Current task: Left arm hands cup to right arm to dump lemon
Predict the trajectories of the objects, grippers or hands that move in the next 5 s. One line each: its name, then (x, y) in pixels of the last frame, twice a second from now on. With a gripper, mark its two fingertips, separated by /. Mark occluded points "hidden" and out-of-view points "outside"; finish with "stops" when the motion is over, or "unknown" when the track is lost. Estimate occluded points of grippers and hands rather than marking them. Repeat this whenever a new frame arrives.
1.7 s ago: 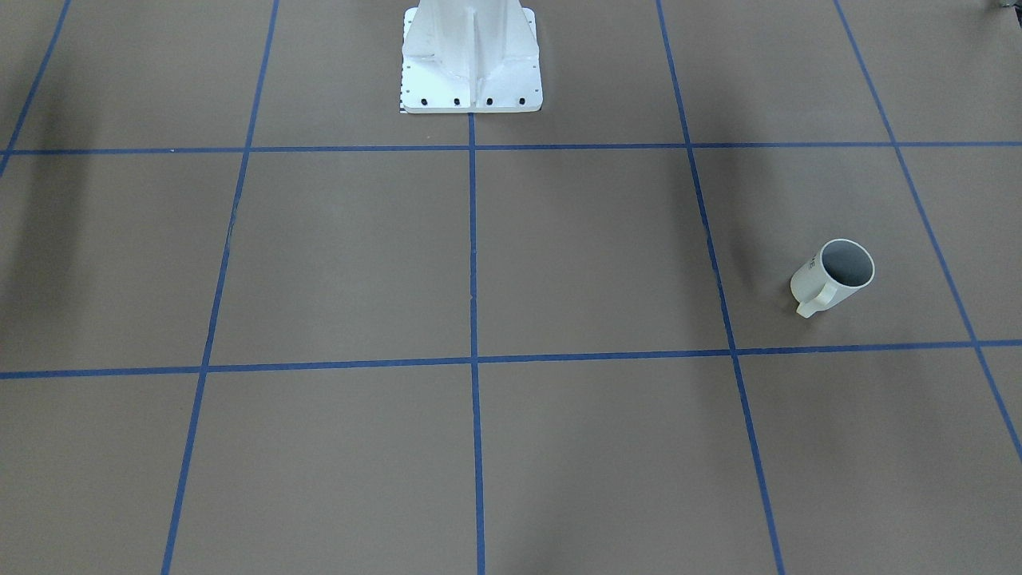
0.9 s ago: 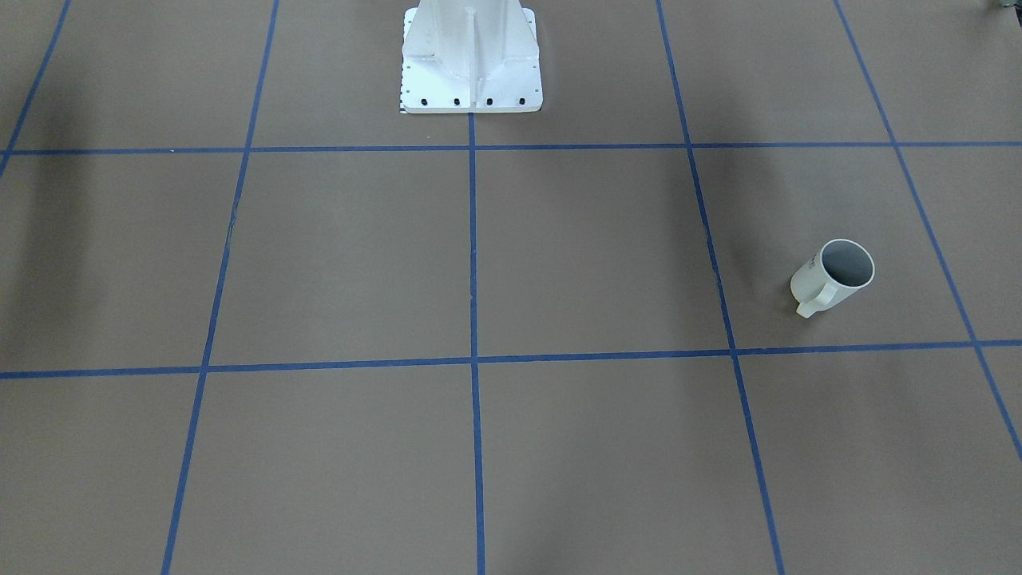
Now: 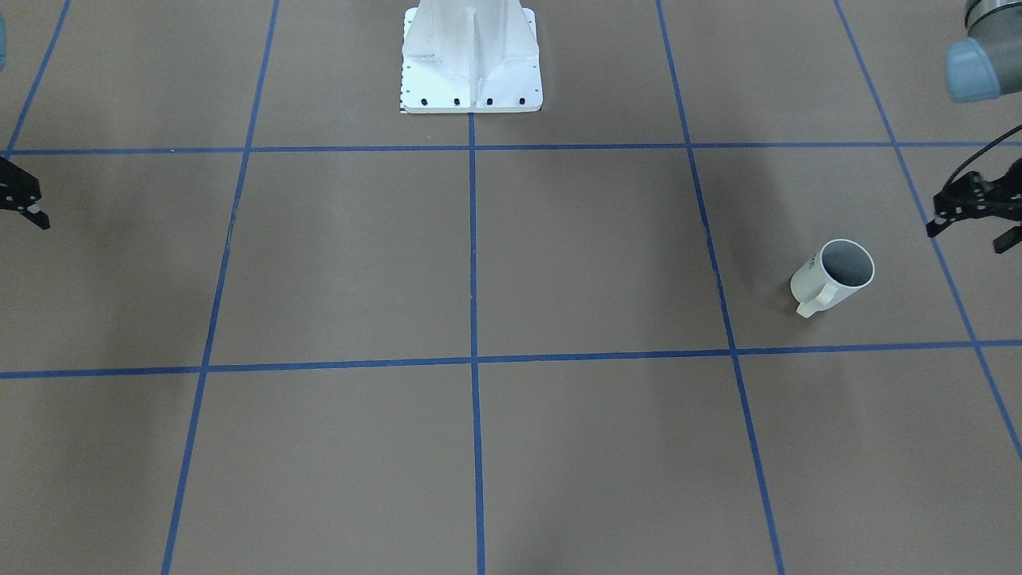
white mug: (832, 278) (832, 278) (832, 278) (831, 278) (821, 277) (789, 289) (727, 319) (655, 315) (584, 310) (532, 280) (488, 241)
robot's left gripper: (994, 250)/(932, 235) (917, 275)/(860, 269) (886, 284)/(850, 280) (871, 280)/(847, 277) (858, 277)/(856, 277) (831, 280)/(829, 280) (760, 302)/(758, 302) (667, 298)/(665, 299) (615, 298)/(613, 299) (542, 250)/(540, 251) (496, 207)/(494, 208)
robot's right gripper: (42, 227)/outside (85, 220)/(12, 253) (87, 220)/(14, 253) (88, 220)/(15, 253) (96, 223)/(24, 260) (134, 243)/(61, 289) (232, 247)/(165, 302) (328, 245)/(266, 297) (414, 214)/(362, 256) (449, 193)/(400, 229) (454, 191)/(404, 225)

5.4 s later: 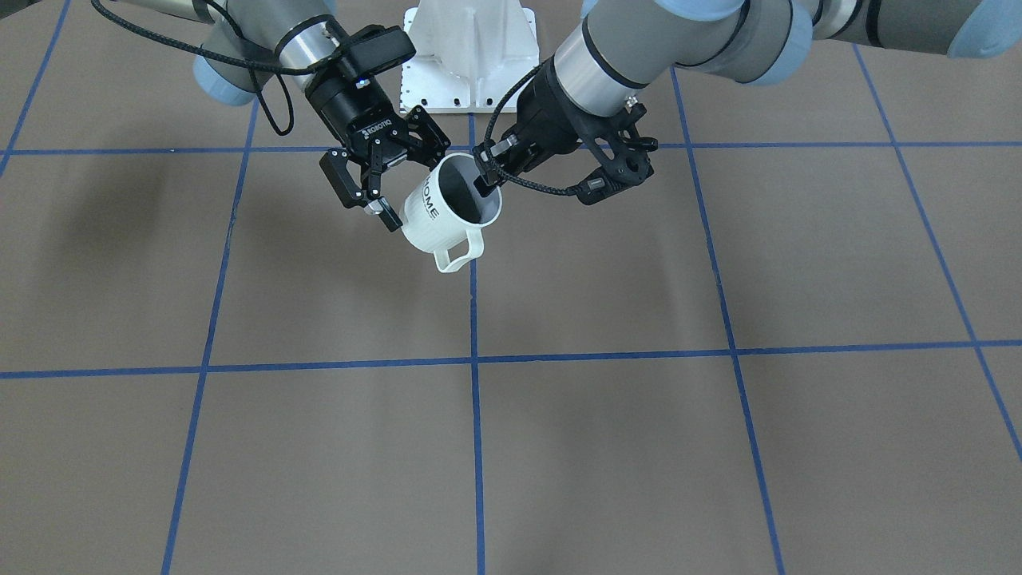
white mug: (450, 208) (436, 191) (429, 184) (420, 194) (380, 217) (288, 244) (179, 235) (57, 200) hidden hidden hidden
yellow-green lemon: hidden hidden hidden hidden (376, 224) (288, 246) hidden hidden hidden hidden hidden
robot's left gripper: (483, 190)/(481, 190) (465, 169)/(463, 170) (458, 163)/(455, 164) (478, 152)/(443, 158) (592, 188)/(537, 195) (734, 256)/(681, 254) (862, 273)/(804, 260) (879, 272)/(820, 258) stops
robot's right gripper: (452, 193)/(401, 227) (452, 193)/(401, 226) (451, 194)/(401, 226) (443, 206)/(398, 235) (421, 231)/(368, 260) (350, 252)/(291, 285) (210, 233)/(142, 264) (80, 197)/(9, 225) outside outside outside

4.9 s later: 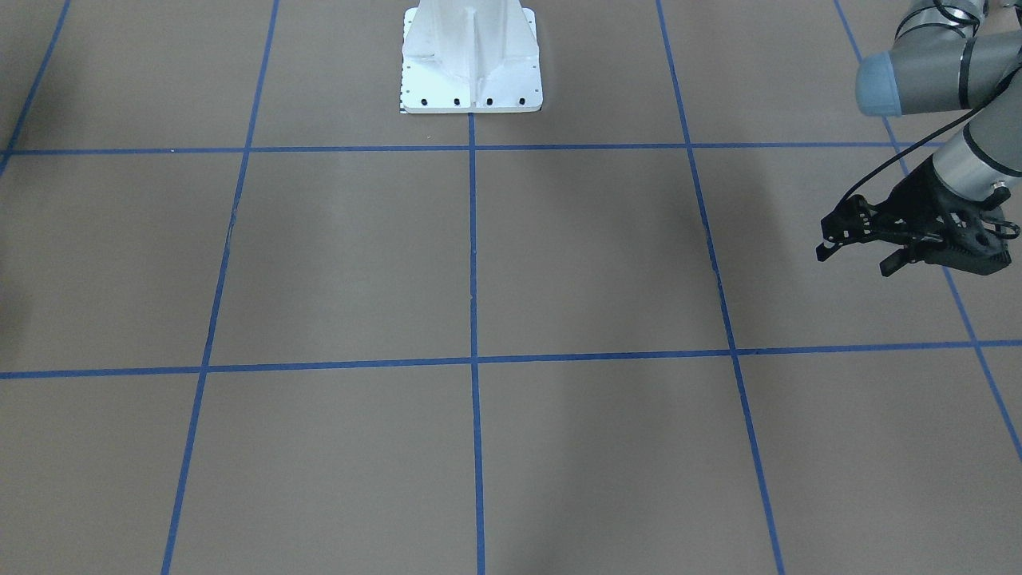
robot's left gripper: (878, 272)/(820, 258) (879, 272)/(820, 257) (878, 272)/(819, 257) (877, 269)/(818, 253) (877, 268)/(817, 252) (877, 267)/(817, 251) (877, 266)/(818, 251) (879, 265)/(820, 250) (878, 266)/(820, 251) (876, 266)/(817, 252) (856, 270)/(798, 260)
robot's right gripper: outside outside outside outside outside outside outside outside outside outside (83, 344)/(24, 382)

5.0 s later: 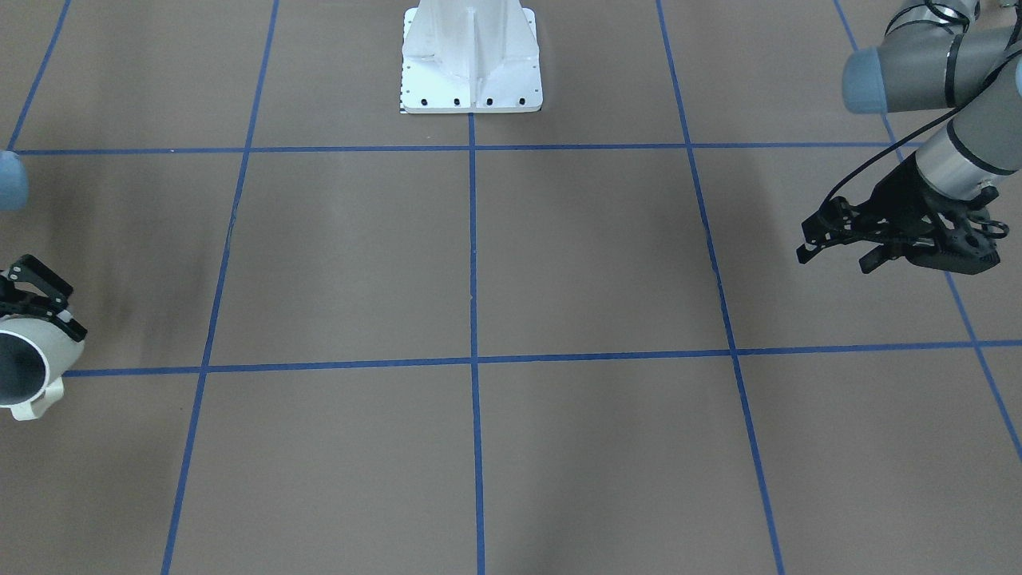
white mug: (27, 361) (157, 383) (269, 385) (368, 372) (420, 351) (442, 335) (453, 331) (462, 327) (464, 322) (465, 316) (465, 311)
robot's left gripper: (856, 270)/(798, 260) (762, 276)/(706, 273) (692, 270)/(638, 276) (632, 283)/(578, 300) (602, 305)/(550, 330) (575, 310)/(524, 334) (528, 299)/(493, 311) (511, 291)/(481, 300) (507, 292)/(481, 299) stops
robot's right gripper: (83, 344)/(24, 382) (209, 376)/(148, 413) (302, 386)/(241, 417) (386, 376)/(332, 402) (435, 356)/(383, 379) (463, 338)/(411, 360) (474, 334)/(422, 356) (478, 332)/(426, 354) (481, 328)/(429, 350) (483, 319)/(431, 342) (482, 318)/(431, 340)

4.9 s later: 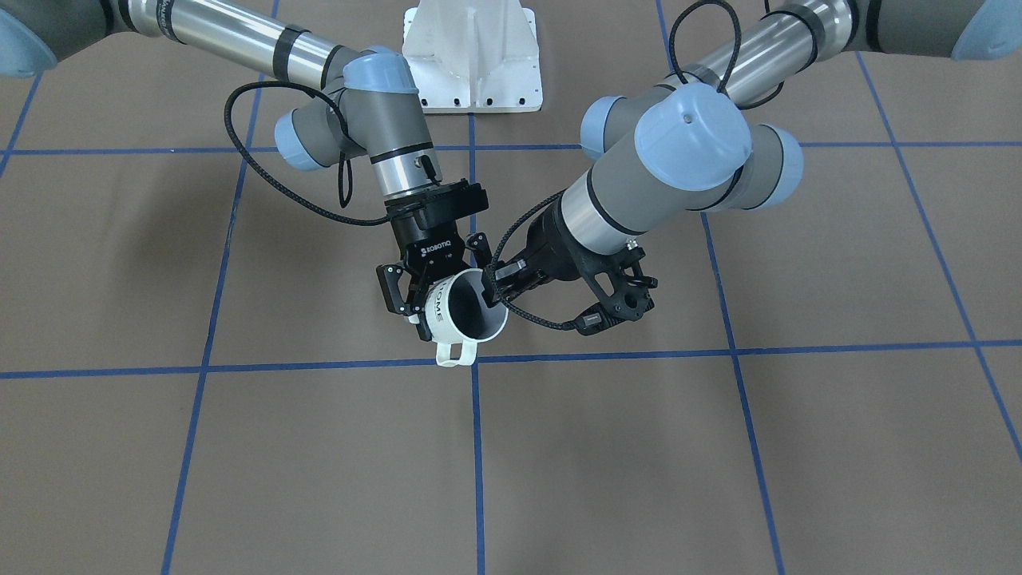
white mug: (465, 311) (465, 311) (460, 310) (457, 310) (457, 310) (457, 310) (462, 314) (478, 320) (535, 324) (603, 324) (733, 299)
robot's left gripper: (506, 295)/(485, 302) (502, 297)/(488, 302) (496, 297)/(490, 299) (493, 297)/(491, 298) (493, 297)/(490, 297) (493, 297)/(491, 298) (495, 299)/(493, 300) (507, 309)/(505, 310) (550, 328)/(548, 328) (636, 315)/(634, 316) (778, 287)/(776, 287)
robot's right gripper: (482, 318)/(431, 341) (482, 318)/(430, 341) (480, 318)/(428, 341) (475, 314)/(417, 336) (478, 303)/(421, 325) (477, 271)/(418, 295) (472, 231)/(410, 256) (416, 256)/(350, 286) (297, 276)/(221, 304) (168, 277)/(82, 297) (38, 270)/outside

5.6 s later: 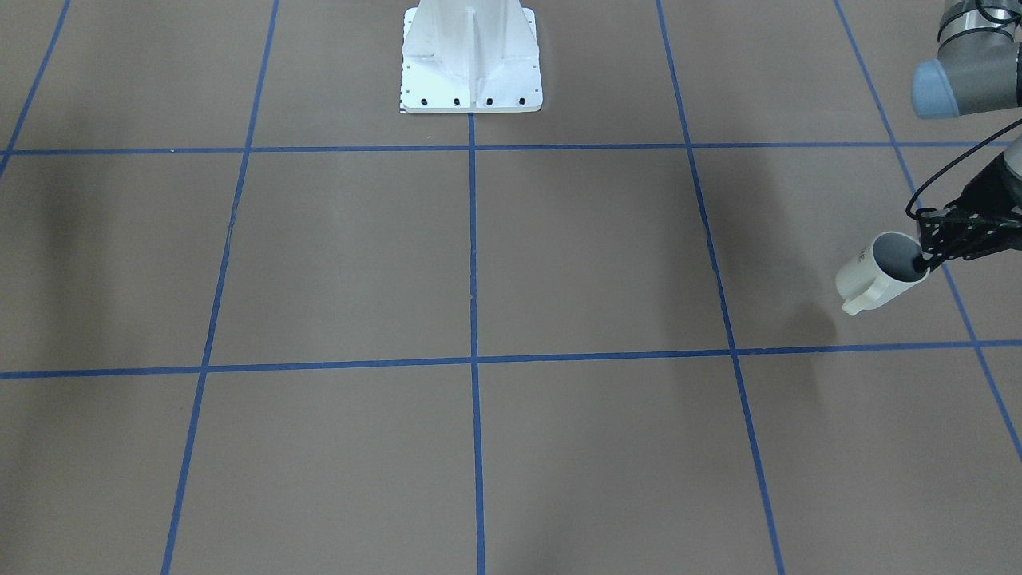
white mug: (881, 272) (891, 279) (897, 285) stops
robot's left gripper: (918, 271)/(916, 271) (938, 281)/(936, 281) (931, 284)/(929, 284) (940, 280)/(908, 273) outside/(965, 241) outside outside outside outside outside outside

